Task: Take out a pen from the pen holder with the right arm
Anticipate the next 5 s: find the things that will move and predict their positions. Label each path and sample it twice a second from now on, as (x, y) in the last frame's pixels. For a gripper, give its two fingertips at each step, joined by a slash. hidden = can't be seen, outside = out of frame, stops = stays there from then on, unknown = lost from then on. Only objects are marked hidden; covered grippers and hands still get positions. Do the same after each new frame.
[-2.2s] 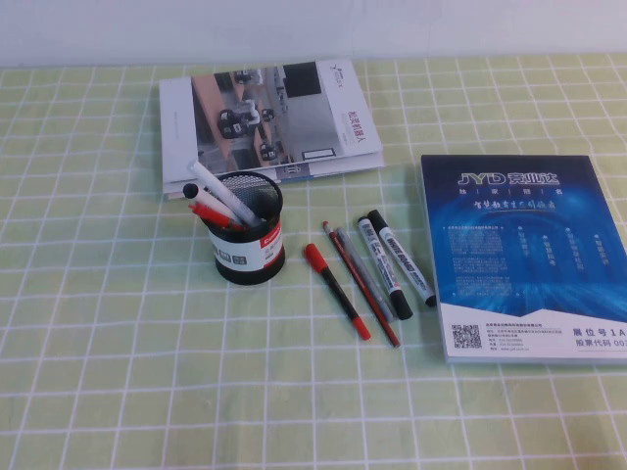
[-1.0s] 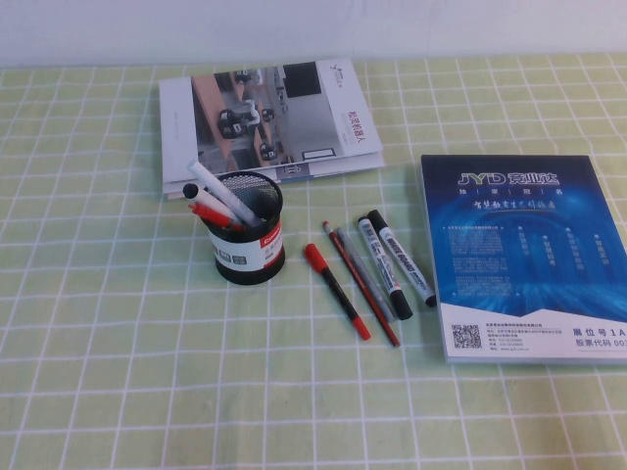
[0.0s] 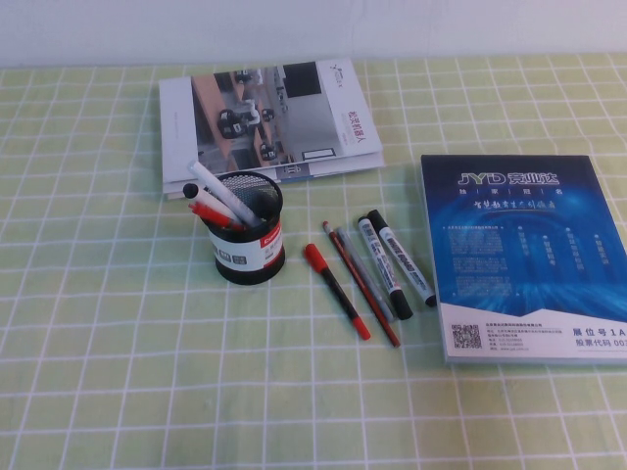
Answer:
black robot gripper: outside (431, 297)/(435, 284) (342, 300)/(364, 271) (223, 295)/(270, 245) (218, 261)/(270, 214) (203, 252)/(256, 205) (198, 241)/(249, 196) (206, 231)/(254, 191) (209, 228)/(254, 191) (213, 224)/(249, 194) (223, 215)/(244, 197)

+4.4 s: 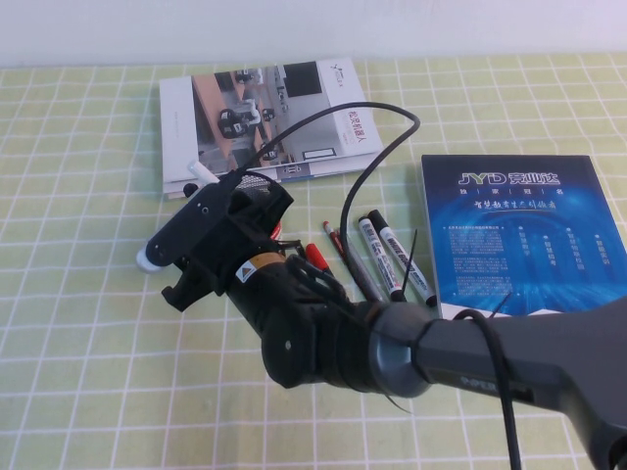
white pen: (233, 202) (234, 199) (235, 197) hidden (258, 218) hidden hidden (263, 219) stops
red gel pen: hidden hidden hidden (241, 202) (233, 215) (231, 215) hidden (231, 215) stops
black-capped white marker: (227, 214) (228, 212) (246, 204) (271, 200) (266, 207) (266, 209) hidden (266, 211) stops
black robot gripper: (211, 225)/(250, 193) (221, 217)/(245, 197) (230, 212)/(244, 200) (232, 215)/(253, 198) (225, 217)/(262, 189) (218, 214)/(263, 183) (204, 178)/(250, 141) (261, 181)/(296, 144) (265, 194)/(295, 158) (250, 208)/(278, 171) (235, 222)/(262, 184)

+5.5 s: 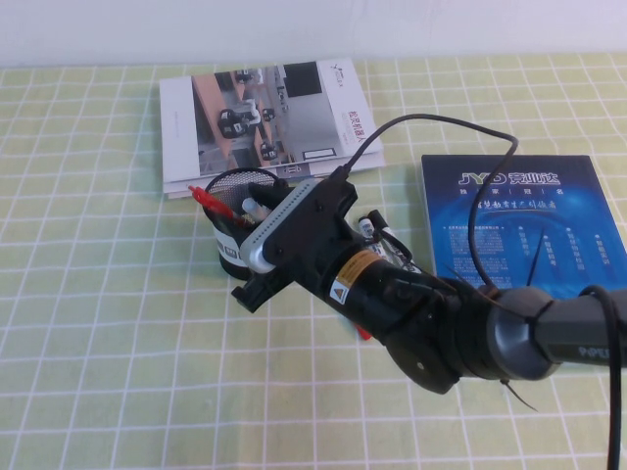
white pen: (261, 219) (261, 219) (261, 216) (262, 212) (281, 169) (311, 125) (339, 190) (366, 254) (362, 263) (358, 272) (354, 277)
black robot gripper: (222, 221)/(250, 186) (228, 212)/(253, 184) (235, 204)/(254, 181) (242, 196)/(254, 178) (253, 137)/(268, 120) (271, 75)/(291, 60) (305, 137)/(323, 128) (339, 200)/(354, 196) (333, 212)/(348, 208) (328, 225)/(342, 220) (322, 227)/(349, 221)

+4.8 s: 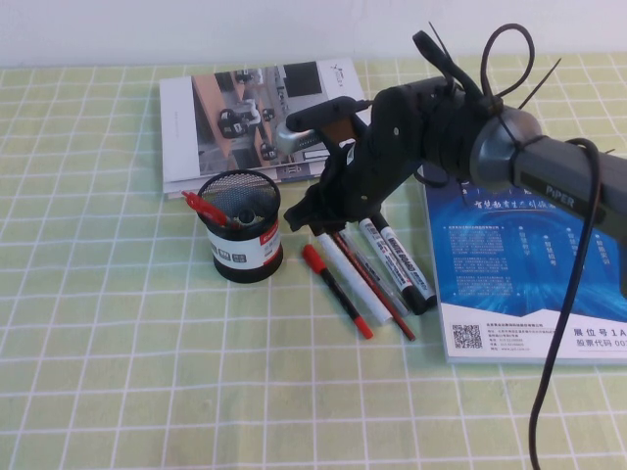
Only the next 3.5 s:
black robot gripper: (316, 232)/(343, 226) (331, 218)/(359, 213) (443, 245)/(468, 238) outside outside outside outside outside

